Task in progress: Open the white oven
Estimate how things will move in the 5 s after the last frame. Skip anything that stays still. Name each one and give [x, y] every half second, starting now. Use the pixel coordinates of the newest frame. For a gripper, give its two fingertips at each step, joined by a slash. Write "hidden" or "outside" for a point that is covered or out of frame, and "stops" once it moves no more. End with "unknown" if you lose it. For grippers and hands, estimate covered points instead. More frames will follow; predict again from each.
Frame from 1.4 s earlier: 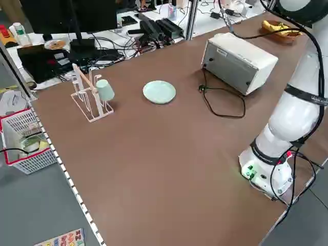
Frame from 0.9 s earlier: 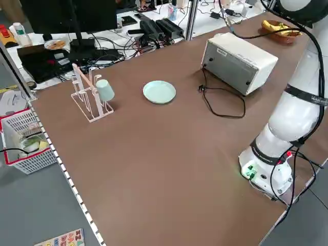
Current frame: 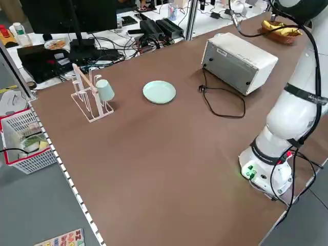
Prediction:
left gripper: [202, 10]/[213, 5] [214, 24]/[220, 21] [225, 38]/[228, 37] [227, 44]/[229, 43] [228, 46]/[230, 45] stops
right gripper: [272, 22]/[274, 21] [264, 31]/[266, 30] [256, 40]/[258, 40] [255, 44]/[257, 44] [255, 45]/[258, 45] [256, 47]/[259, 46] stops

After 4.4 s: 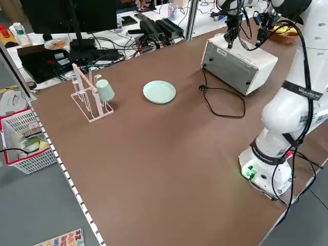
left gripper: [229, 49]/[231, 47] [229, 49]/[231, 47] [229, 49]/[231, 47] [229, 49]/[231, 47] [229, 49]/[231, 47] [229, 49]/[231, 47] [227, 46]/[229, 44] [217, 33]/[223, 29] [207, 19]/[217, 14] outside outside
right gripper: [256, 47]/[259, 46] [257, 47]/[260, 47] [258, 48]/[261, 48] [260, 48]/[263, 49] [261, 49]/[265, 50] [262, 47]/[266, 49] [263, 46]/[266, 48] outside outside outside outside

